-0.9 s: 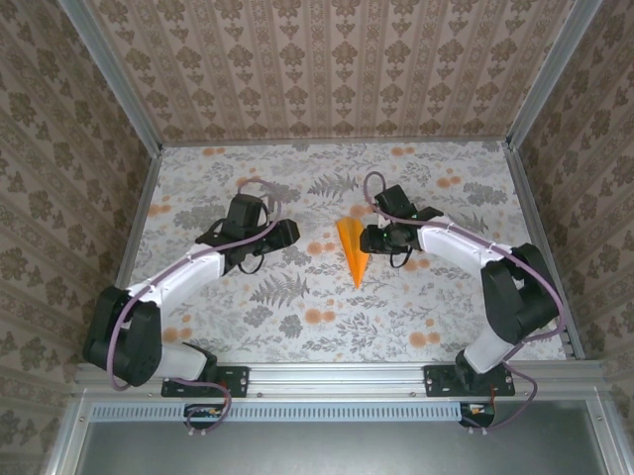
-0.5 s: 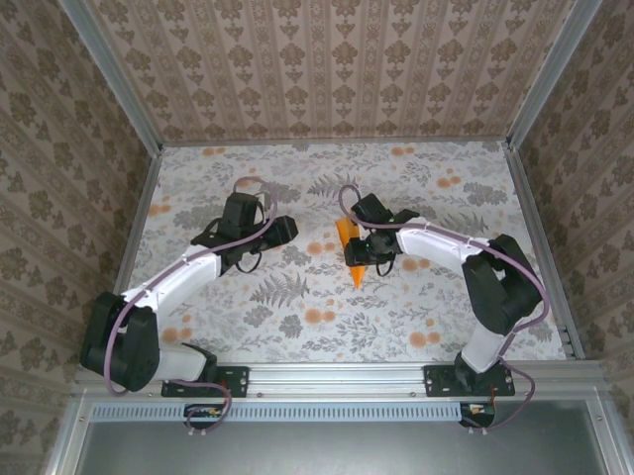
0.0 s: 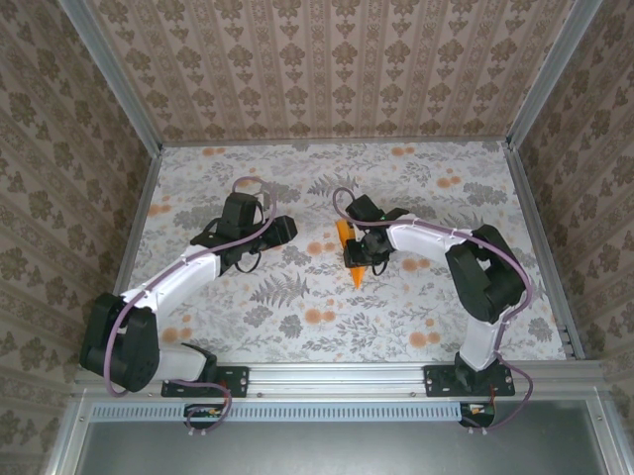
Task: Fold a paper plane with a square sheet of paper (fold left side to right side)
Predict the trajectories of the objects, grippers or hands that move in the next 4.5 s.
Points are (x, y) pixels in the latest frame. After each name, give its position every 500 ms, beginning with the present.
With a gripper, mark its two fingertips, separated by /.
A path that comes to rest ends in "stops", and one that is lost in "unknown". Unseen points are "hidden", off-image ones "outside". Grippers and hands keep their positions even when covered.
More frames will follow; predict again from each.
orange paper plane: (354, 247) (362, 230) (371, 212) (374, 208) (374, 212) stops
robot's left gripper: (276, 233)/(293, 228) (275, 233)/(292, 227) (252, 219)/(281, 215) (257, 218)/(287, 222) (257, 218)/(287, 223) (251, 216)/(282, 219) (216, 208)/(249, 205) (180, 238)/(216, 234) (199, 230)/(232, 233) (193, 223)/(227, 224)
robot's right gripper: (350, 263)/(360, 262) (350, 263)/(356, 262) (369, 231)/(369, 231) (375, 223)/(375, 223) (372, 226)/(377, 225) (372, 224)/(383, 223) (400, 214)/(436, 213) (431, 230)/(467, 235) (428, 223)/(463, 225) (427, 220)/(462, 222)

